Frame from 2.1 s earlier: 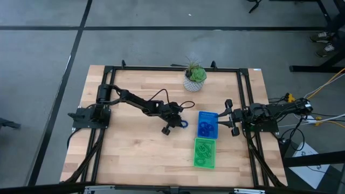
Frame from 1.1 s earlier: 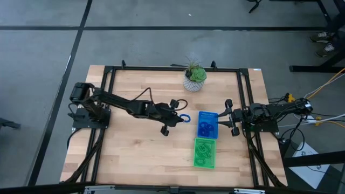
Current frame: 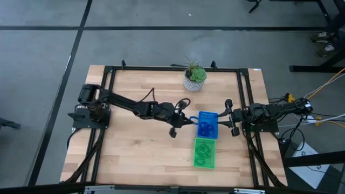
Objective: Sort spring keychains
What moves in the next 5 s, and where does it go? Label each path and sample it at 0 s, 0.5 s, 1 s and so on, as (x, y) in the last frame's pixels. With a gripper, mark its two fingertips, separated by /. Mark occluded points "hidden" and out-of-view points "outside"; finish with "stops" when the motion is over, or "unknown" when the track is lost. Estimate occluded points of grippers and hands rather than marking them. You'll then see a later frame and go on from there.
blue spring keychain: (194, 120) (199, 121) (204, 122) (205, 123) (205, 124) (205, 125) stops
left gripper: (195, 122)/(194, 123) (200, 123)/(200, 124) (206, 123)/(205, 124) (207, 123)/(206, 124) (207, 123)/(206, 125) (206, 123)/(205, 125) (205, 123)/(203, 126) (203, 122)/(201, 127) (201, 122)/(198, 128) (188, 115)/(186, 120) (170, 112)/(169, 116)

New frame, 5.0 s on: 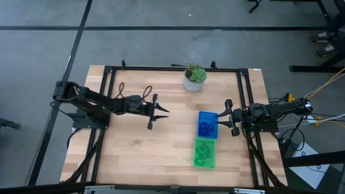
left gripper: (170, 112)/(169, 116) (153, 108)/(152, 113) (147, 108)/(147, 113) (142, 108)/(142, 113) (140, 109)/(140, 113) stops

